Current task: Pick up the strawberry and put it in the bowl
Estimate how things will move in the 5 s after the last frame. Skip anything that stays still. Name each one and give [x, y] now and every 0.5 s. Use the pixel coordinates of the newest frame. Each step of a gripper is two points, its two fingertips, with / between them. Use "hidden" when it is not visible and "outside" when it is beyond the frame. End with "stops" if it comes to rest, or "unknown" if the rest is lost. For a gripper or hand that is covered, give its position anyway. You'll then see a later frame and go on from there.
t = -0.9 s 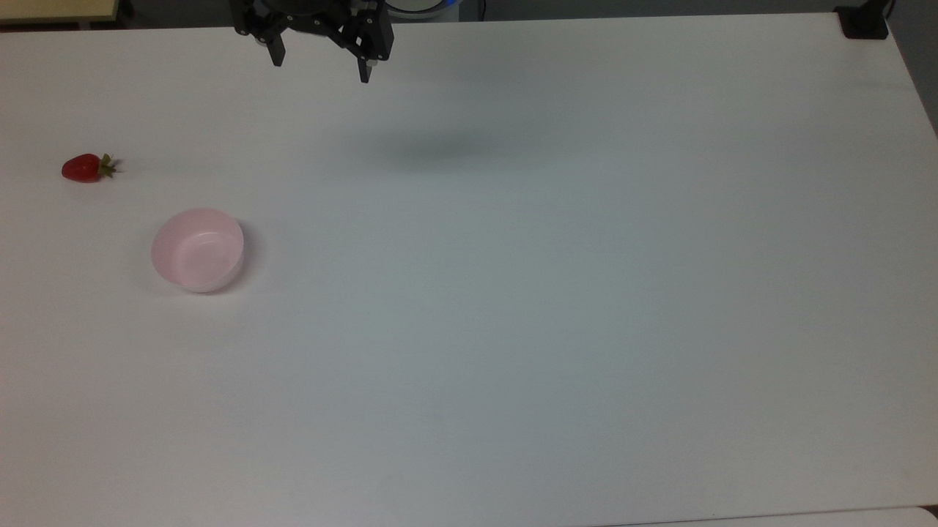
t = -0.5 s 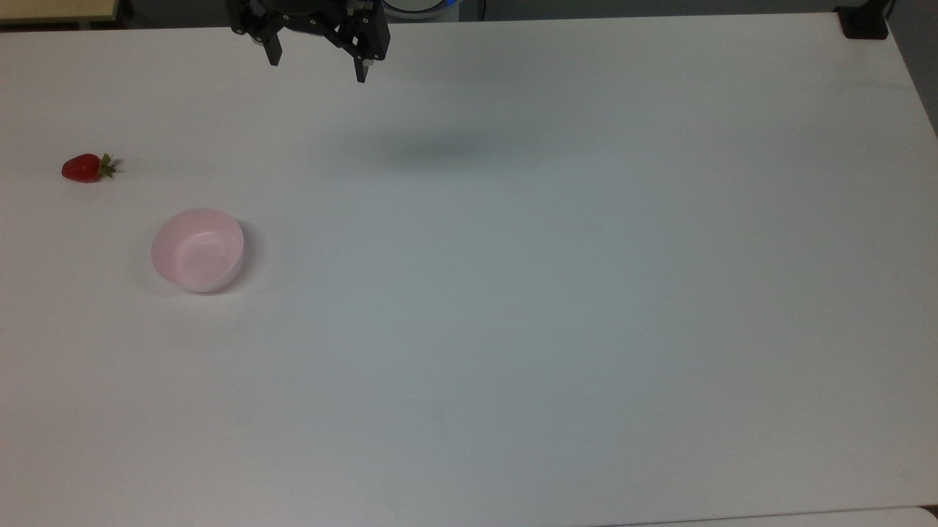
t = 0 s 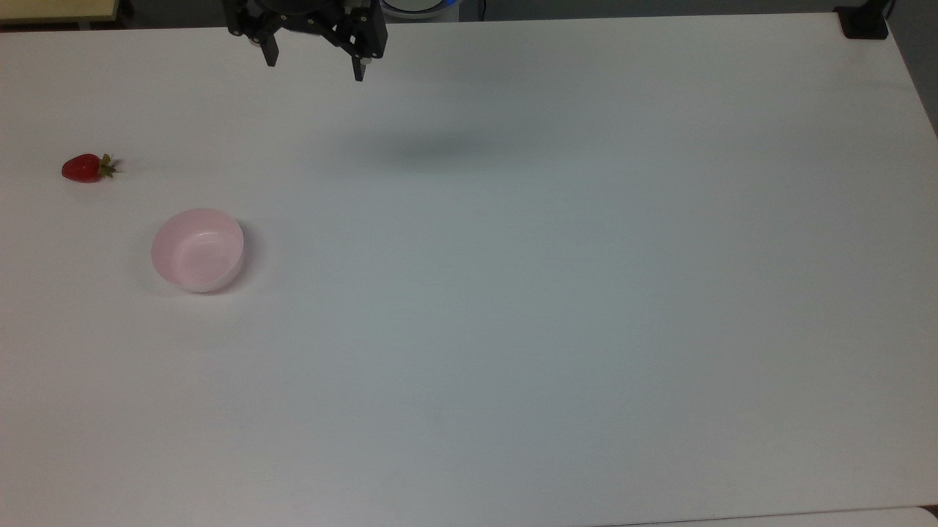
red strawberry: [88, 168] [88, 168] [88, 168] [88, 168] [86, 167] [87, 168] [88, 170] [91, 168] [92, 165] [148, 208] [204, 244]
black robot gripper: [271, 66]/[359, 81] [181, 61]/[270, 65] [50, 88]/[133, 75] [35, 161]/[106, 132] [51, 190]/[107, 158] [59, 186]/[100, 157] [71, 190]/[106, 164] [77, 186]/[109, 164] [82, 184]/[113, 165] [131, 222]/[170, 210] [154, 242]/[230, 233]

